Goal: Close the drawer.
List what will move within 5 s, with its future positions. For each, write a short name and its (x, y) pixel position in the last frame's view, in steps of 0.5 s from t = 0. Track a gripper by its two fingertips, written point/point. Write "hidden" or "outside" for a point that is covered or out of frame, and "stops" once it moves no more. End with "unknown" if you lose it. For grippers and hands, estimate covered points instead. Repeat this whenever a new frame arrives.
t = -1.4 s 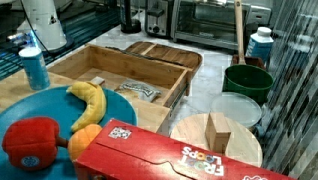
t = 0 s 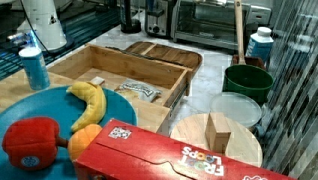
wooden drawer with black handle: (122, 84) (122, 84) (122, 84) (122, 84) (115, 89) (107, 96) (99, 103) hidden hidden hidden hidden
black robot gripper: (150, 10)/(152, 11) (149, 24)/(151, 24) (149, 37)/(151, 38) (149, 51)/(151, 51) (145, 61)/(147, 62) (140, 70)/(142, 71) (135, 79)/(138, 80) (122, 91)/(125, 92) (118, 94)/(122, 95) stops

